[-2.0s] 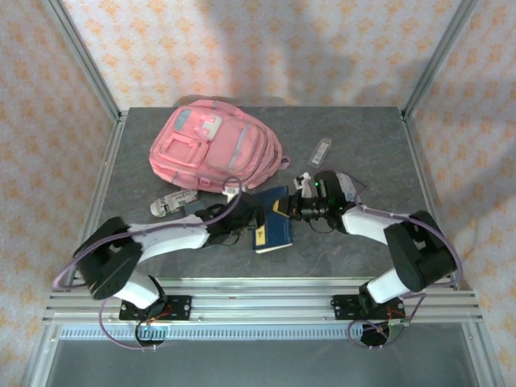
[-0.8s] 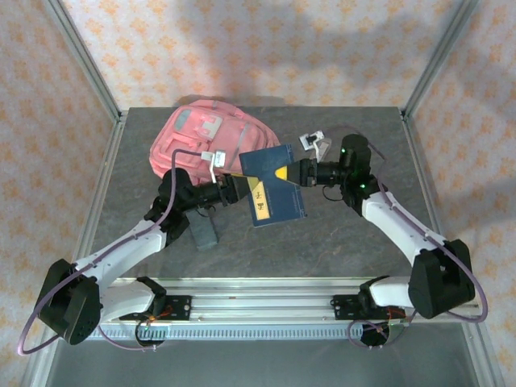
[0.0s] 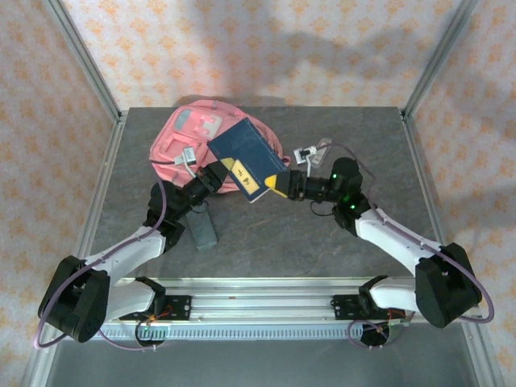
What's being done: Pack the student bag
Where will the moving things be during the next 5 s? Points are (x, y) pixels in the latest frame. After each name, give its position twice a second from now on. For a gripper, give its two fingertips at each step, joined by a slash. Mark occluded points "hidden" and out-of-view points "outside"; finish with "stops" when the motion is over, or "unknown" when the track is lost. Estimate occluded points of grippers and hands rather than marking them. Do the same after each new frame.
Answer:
blue book with yellow label: (248, 159) (252, 154) (314, 139) (318, 146) (321, 153) (301, 152) (265, 148) hidden hidden hidden hidden
robot's left gripper: (232, 160)/(232, 160) (228, 163)/(229, 159) (221, 154)/(240, 148) (236, 150)/(254, 153) (238, 151)/(249, 154) (240, 143)/(240, 143) (215, 117)/(215, 117) (220, 120)/(220, 120) (223, 123)/(223, 123) (225, 124)/(225, 124) (231, 128)/(231, 128)
robot's right gripper: (267, 181)/(269, 184) (265, 174)/(266, 175) (317, 161)/(317, 162) (323, 171)/(324, 172) (323, 172)/(323, 172) (313, 176)/(313, 177) (274, 162)/(275, 162) (237, 148)/(237, 148) (240, 155)/(246, 161) (249, 152)/(249, 152) (240, 151)/(242, 153)

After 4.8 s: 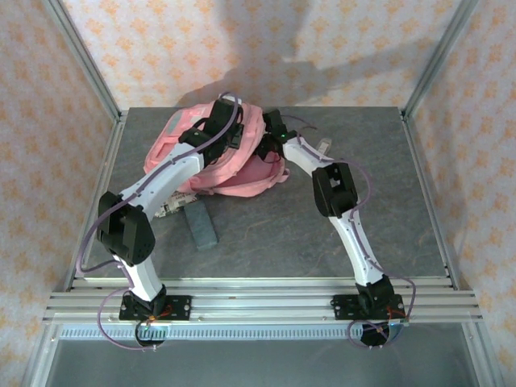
pink backpack: (216, 151) (226, 149) (235, 148) (243, 147) (243, 147) (245, 144) (247, 142) (249, 140) (250, 139) (254, 142) (253, 144)
clear plastic case with white label: (320, 152) (321, 152) (322, 152) (322, 152) (322, 152) (323, 152) (323, 152) (323, 152) (324, 152) (328, 155) (331, 156)
robot's left gripper: (227, 126)/(227, 126) (245, 124)/(245, 124) (270, 128)/(275, 129) (227, 164)/(249, 160) (220, 193)/(236, 179) (232, 180)/(233, 179) (235, 172)/(235, 172) (238, 173)/(238, 173) (240, 172)/(240, 172) (239, 175)/(239, 175) (236, 175)/(236, 175)
robot's right gripper: (239, 148)/(239, 148) (271, 153)/(275, 157) (300, 179)/(304, 182) (281, 192)/(289, 196) (270, 189)/(279, 192) (271, 191)/(280, 194) (263, 204)/(272, 205) (255, 186)/(265, 188) (261, 178)/(261, 178) (273, 190)/(273, 190) (287, 195)/(287, 195)

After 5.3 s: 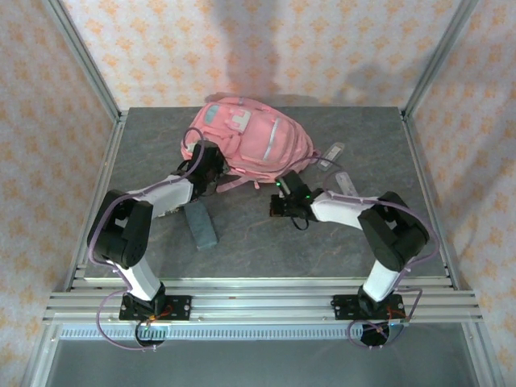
robot's left gripper: (221, 162)/(221, 162) (220, 157)/(220, 157) (222, 154)/(222, 154) (222, 156)/(222, 156) (225, 157)/(225, 157) (224, 162)/(224, 162) (210, 153)/(220, 148) (224, 191)/(240, 184) (241, 190)/(250, 186) (245, 187)/(245, 187) (240, 185)/(240, 185)
robot's right gripper: (275, 206)/(275, 206) (250, 193)/(261, 194) (248, 174)/(257, 175) (256, 176)/(256, 176) (265, 180)/(265, 180) (289, 186)/(289, 186) (260, 200)/(260, 200) (256, 202)/(256, 202) (256, 201)/(256, 201) (277, 201)/(277, 201) (284, 202)/(284, 202)

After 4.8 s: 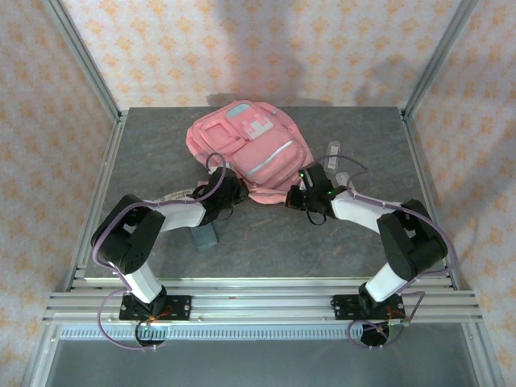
pink backpack: (250, 150) (254, 147) (255, 148) (256, 148) (257, 149) stops
robot's left gripper: (244, 187)/(244, 187) (223, 170)/(228, 168) (219, 189)/(235, 182) (244, 192)/(250, 189) (248, 191)/(248, 191) (242, 184)/(242, 184) (216, 170)/(231, 164) (228, 193)/(244, 186) (238, 188)/(238, 188) stops
robot's right gripper: (290, 199)/(290, 199) (261, 203)/(261, 203) (254, 204)/(254, 204) (255, 204)/(255, 204) (282, 197)/(282, 197) (282, 198)/(282, 198) (249, 200)/(249, 200) (248, 199)/(248, 199) (256, 198)/(256, 198) (291, 198)/(291, 198) (265, 189)/(273, 191)

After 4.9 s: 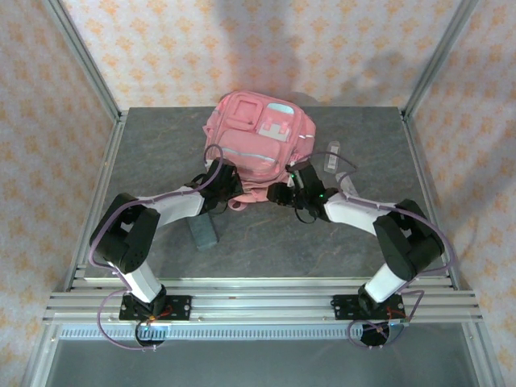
robot's left gripper: (237, 185)/(237, 185) (238, 185)/(238, 185) (238, 185)/(238, 185) (238, 185)/(238, 185) (237, 186)/(237, 186) (234, 187)/(234, 187) (232, 185)/(232, 185) (207, 165)/(220, 160) (227, 193)/(244, 186) (242, 186)/(242, 186) (241, 184)/(241, 184)
robot's right gripper: (269, 192)/(277, 194) (251, 193)/(259, 194) (253, 192)/(253, 192) (251, 192)/(251, 192) (246, 194)/(246, 194) (251, 194)/(251, 194) (288, 186)/(288, 186) (255, 195)/(255, 195) (252, 196)/(252, 196) (260, 195)/(260, 195) (293, 188)/(293, 188)

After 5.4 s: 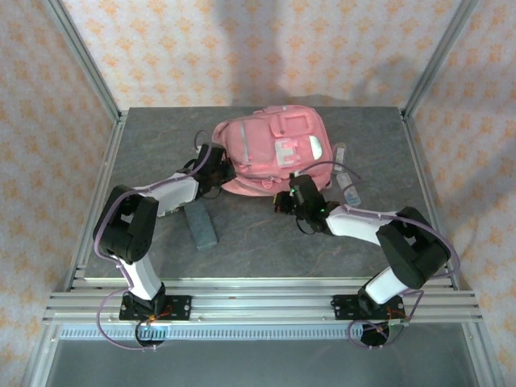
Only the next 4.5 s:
robot's left gripper: (229, 170)/(229, 170) (213, 169)/(225, 164) (253, 184)/(268, 182) (261, 187)/(277, 186) (259, 191)/(274, 189) (258, 192)/(273, 191) (249, 179)/(264, 176) (260, 179)/(276, 177) (263, 181)/(264, 181) (250, 173)/(262, 172)
robot's right gripper: (278, 198)/(278, 198) (278, 180)/(288, 183) (295, 179)/(303, 185) (295, 176)/(302, 185) (298, 180)/(304, 190) (299, 179)/(299, 179) (301, 172)/(301, 172) stops

